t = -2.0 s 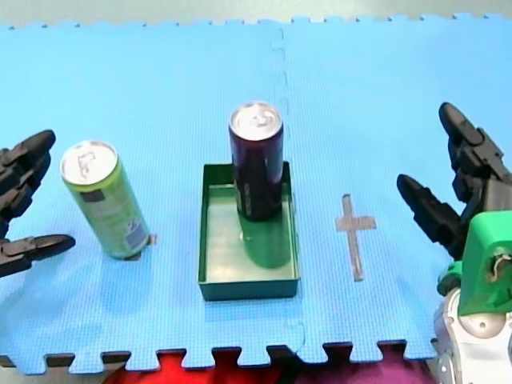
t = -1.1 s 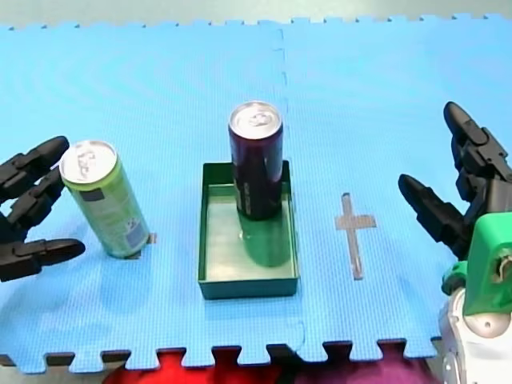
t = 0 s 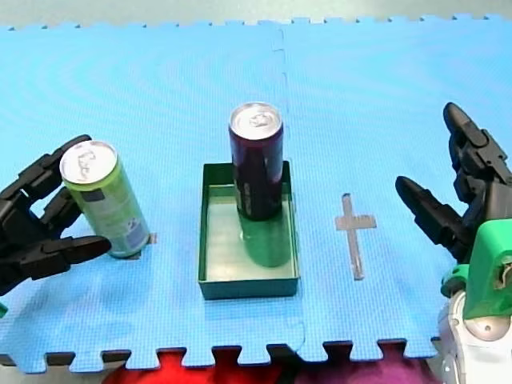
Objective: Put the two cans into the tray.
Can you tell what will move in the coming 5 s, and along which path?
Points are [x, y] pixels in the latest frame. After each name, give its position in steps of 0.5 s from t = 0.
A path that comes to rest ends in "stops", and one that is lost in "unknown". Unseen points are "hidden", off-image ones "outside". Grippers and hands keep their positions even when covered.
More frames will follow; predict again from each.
green drink can: [106, 200] [106, 200] [106, 200] [106, 200] [106, 200] [106, 200] [106, 200] [108, 199] [111, 199] [113, 193] [111, 191]
robot's left hand: [91, 205] [92, 202] [91, 198] [95, 192] [101, 187] [103, 184] [109, 179] [114, 177] [117, 177] [130, 181] [129, 188]
robot's right hand: [420, 152] [420, 151] [420, 150] [420, 148] [421, 147] [422, 145] [423, 137] stops

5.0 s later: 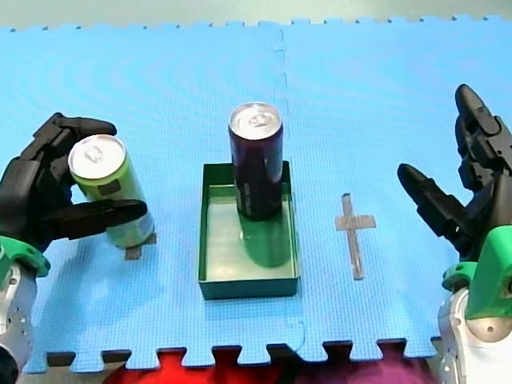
green drink can: [111, 191] [109, 191] [117, 186] [131, 192] [133, 178] [134, 170] [143, 161] [151, 157] [162, 155] [187, 159] [202, 166]
robot's left hand: [129, 188] [127, 188] [134, 182] [152, 191] [157, 177] [159, 170] [168, 165] [177, 159] [188, 160] [215, 160] [230, 164]

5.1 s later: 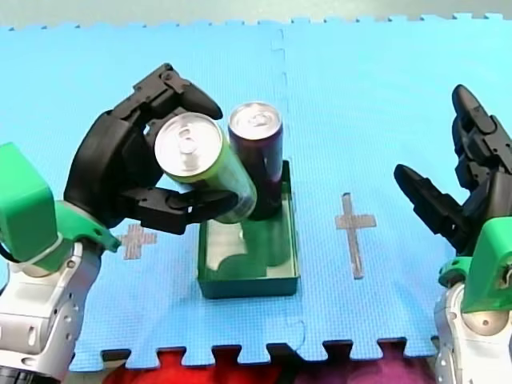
green drink can: [205, 167] [205, 173] [205, 186] [208, 195] [211, 198] [217, 210] stops
robot's left hand: [230, 166] [230, 167] [229, 182] [226, 190] [227, 192] [230, 179] [220, 174] [226, 170] [228, 126] [203, 114] [174, 111]
robot's right hand: [421, 137] [420, 138] [419, 136] [420, 138] [419, 139] [419, 140] [418, 141] [414, 141] [407, 138] [407, 138] [416, 141]

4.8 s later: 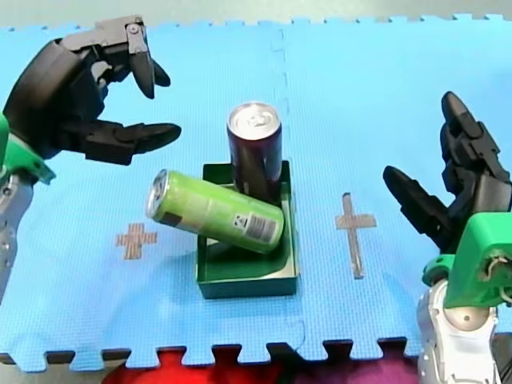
robot's left hand: [179, 105] [174, 120] [175, 139] [154, 143] [144, 155] [120, 172] [109, 166] [112, 156] [121, 161] [104, 176] [98, 209]
robot's right hand: [408, 140] [419, 141] [424, 142] [431, 146] [435, 147] [438, 148] [439, 148] [396, 190] [358, 208] [375, 202] [383, 202]

